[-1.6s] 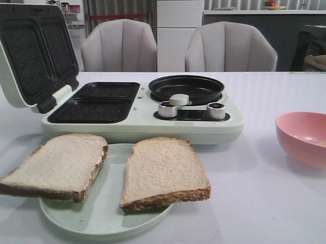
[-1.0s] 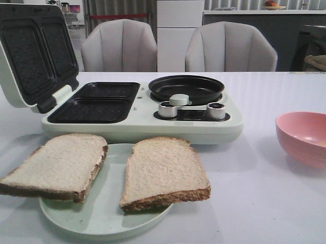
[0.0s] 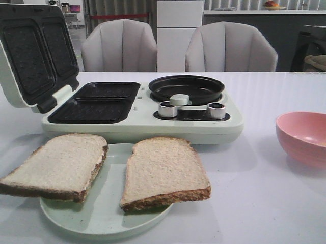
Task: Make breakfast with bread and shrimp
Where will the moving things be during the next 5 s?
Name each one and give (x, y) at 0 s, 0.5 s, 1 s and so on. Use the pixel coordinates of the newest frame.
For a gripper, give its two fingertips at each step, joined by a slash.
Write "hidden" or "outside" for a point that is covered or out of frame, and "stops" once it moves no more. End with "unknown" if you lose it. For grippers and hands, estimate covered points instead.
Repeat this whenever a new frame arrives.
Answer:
bread slice with dark crust: (58, 167) (58, 167) (58, 167) (58, 167) (58, 167) (58, 167) (58, 167) (58, 166) (60, 159) (63, 144) (67, 130)
robot's left gripper: outside outside outside outside outside outside (21, 140)/(16, 188) (27, 149)/(21, 193) (22, 150)/(20, 173) (23, 155)/(21, 169) (18, 106)/(19, 121)

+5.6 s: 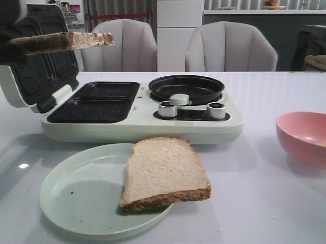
bread slice with dark crust: (59, 43) (99, 48) (109, 60) (110, 74) (110, 82) stops
robot's left gripper: outside (64, 21)/(67, 32) (88, 40)/(91, 49) (93, 57)/(95, 64) (91, 51)/(99, 71) (83, 39)/(90, 58) outside/(61, 22) outside outside outside outside
robot's right gripper: outside outside outside outside outside outside outside outside outside outside (218, 160)/(255, 179)

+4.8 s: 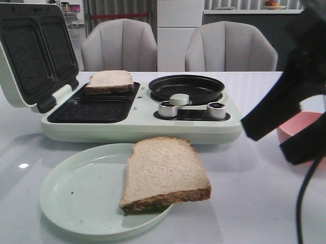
bread slice with golden crust: (165, 173) (162, 174) (159, 174) (152, 169) (128, 144) (104, 119) (90, 105) stops
robot's right gripper: (248, 132)/(285, 155) (189, 173)/(222, 191) (176, 174)/(198, 187) (177, 160)/(191, 168) (160, 65)/(172, 77) (100, 57)/(109, 67) (110, 59)/(131, 82) outside/(194, 12) outside outside outside

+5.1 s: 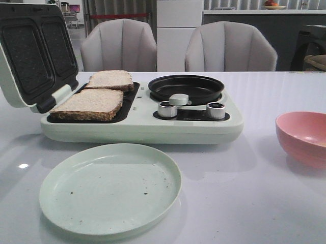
mint green sandwich maker lid: (37, 56) (37, 56) (37, 56) (42, 56) (69, 64) (94, 88) (93, 90) stops
robot's left gripper: outside outside outside outside (45, 14)/(50, 11) (97, 23)/(102, 19) (138, 55)/(145, 54) (113, 16)/(120, 14) outside stops

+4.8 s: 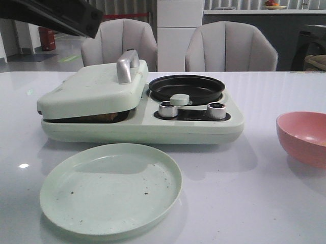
pink bowl: (311, 139) (311, 139) (311, 139) (307, 131) (291, 88) (242, 28) (215, 13) (193, 0) hidden (196, 0) (214, 7)
orange shrimp: hidden hidden hidden (318, 138) (298, 97) (248, 51) hidden hidden hidden (208, 90) (206, 93)
orange shrimp: hidden hidden hidden hidden hidden (238, 53) hidden hidden hidden (173, 95) (173, 95)

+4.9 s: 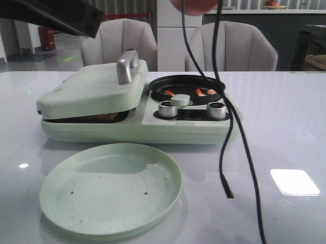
pink bowl: (195, 1) (293, 33) (323, 104) (317, 130) (315, 140) stops
robot's left gripper: outside outside outside outside outside (86, 13)/(92, 10) (111, 80)/(118, 81) (102, 78)/(109, 79) outside outside outside

